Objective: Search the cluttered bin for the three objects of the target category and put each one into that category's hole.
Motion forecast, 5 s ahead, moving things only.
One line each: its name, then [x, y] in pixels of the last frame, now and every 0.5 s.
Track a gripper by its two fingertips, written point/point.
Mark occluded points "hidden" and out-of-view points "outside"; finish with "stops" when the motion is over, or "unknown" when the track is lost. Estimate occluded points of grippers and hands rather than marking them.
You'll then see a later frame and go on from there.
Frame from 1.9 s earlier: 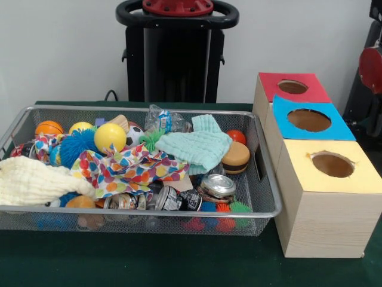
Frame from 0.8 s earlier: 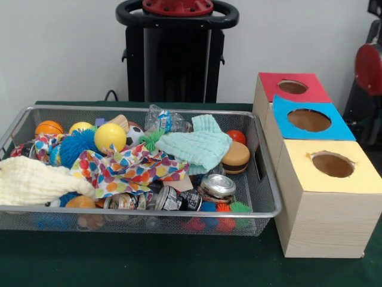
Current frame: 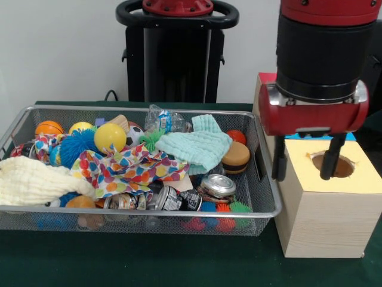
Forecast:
gripper: [313, 178]/[278, 180] [307, 184]/[272, 186] [302, 184]/[267, 186] [266, 191]/[228, 192] [211, 213]/[173, 212] [212, 236]/[174, 237] [215, 237]/[177, 238] [222, 203]/[183, 205] [234, 162]/[191, 165] [238, 156]/[193, 159] [258, 160]/[214, 165]

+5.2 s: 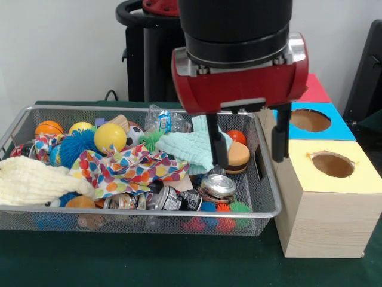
gripper: [268, 160]/[225, 166] [286, 161]/[243, 172] [283, 174]/[238, 186] [295, 183]/[249, 193] [307, 187]/[261, 198] [298, 193]/[251, 203] [290, 196]/[243, 205] [256, 194]/[214, 202] [245, 181]/[206, 186] [234, 132]/[190, 133] [209, 88]/[166, 88]

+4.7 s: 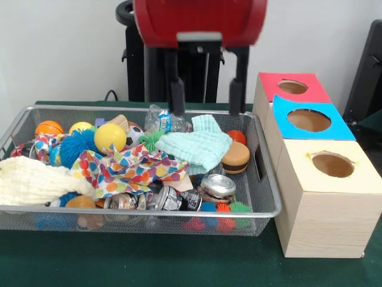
gripper: [221, 111]/[177, 112] [210, 82]/[169, 82] [213, 79]/[174, 80] [206, 82]/[168, 84] [184, 81]/[146, 84] [151, 92]/[114, 94] [131, 100]/[95, 103] [124, 107]/[89, 110] [122, 116]/[87, 119] [126, 126]/[91, 131] [128, 138]/[93, 142]

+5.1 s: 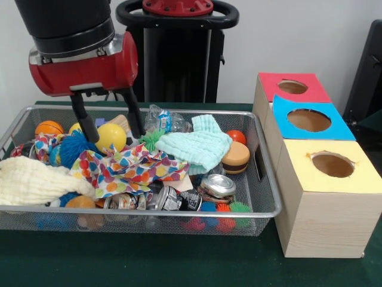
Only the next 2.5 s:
gripper: [128, 137]/[94, 142] [131, 143]/[97, 148] [132, 145]/[99, 150] [125, 146]/[91, 151] [123, 146]/[89, 151] [129, 147]/[96, 153]

